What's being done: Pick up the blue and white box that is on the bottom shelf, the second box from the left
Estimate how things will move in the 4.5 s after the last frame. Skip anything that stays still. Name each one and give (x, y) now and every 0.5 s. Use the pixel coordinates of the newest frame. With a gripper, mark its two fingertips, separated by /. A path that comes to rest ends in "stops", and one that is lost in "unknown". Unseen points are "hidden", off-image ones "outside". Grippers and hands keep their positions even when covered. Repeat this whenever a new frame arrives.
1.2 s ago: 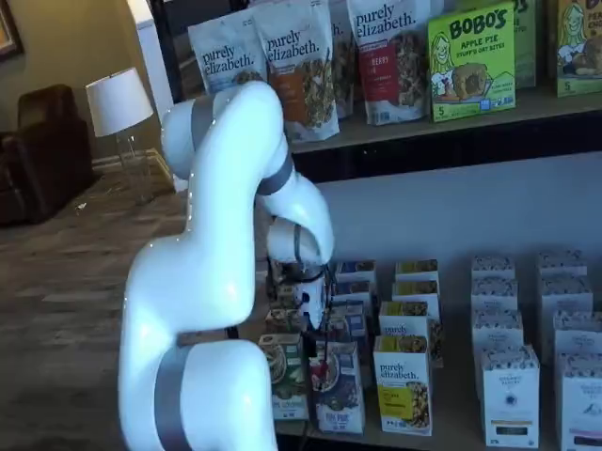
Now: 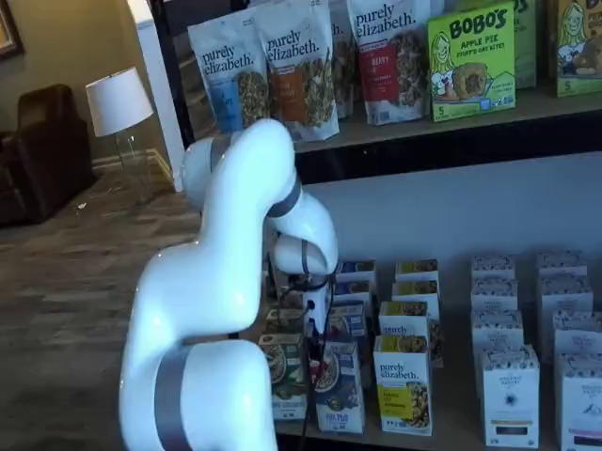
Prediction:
blue and white box: (338, 387) (338, 387) (338, 387) (338, 387) (338, 387) (337, 388) (335, 388) (332, 387) (322, 387) (316, 383)
gripper: (317, 355)/(324, 329) (322, 358)/(329, 333) (325, 368)/(331, 343) (327, 375)/(334, 349) (329, 375)/(334, 355) (329, 377)/(334, 358) (331, 376)/(334, 360) (326, 375)/(330, 359) (311, 377)/(316, 360) (309, 372)/(314, 354)

